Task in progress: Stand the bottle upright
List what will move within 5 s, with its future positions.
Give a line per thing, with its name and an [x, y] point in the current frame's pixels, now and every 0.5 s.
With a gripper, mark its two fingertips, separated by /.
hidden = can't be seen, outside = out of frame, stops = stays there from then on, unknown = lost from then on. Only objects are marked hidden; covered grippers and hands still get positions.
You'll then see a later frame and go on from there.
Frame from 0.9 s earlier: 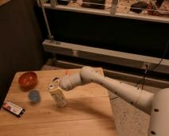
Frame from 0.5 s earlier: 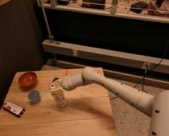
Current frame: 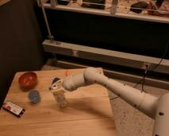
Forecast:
robot's right gripper: [52, 90]/[52, 85] [54, 90]/[54, 85] [54, 90]/[54, 85] [54, 96]/[54, 81] [55, 98]/[54, 80] [55, 97]/[54, 79] [54, 97]/[53, 79] [58, 94]/[58, 76] [61, 92]/[61, 74] [63, 92]/[63, 74] [63, 92]/[63, 74]

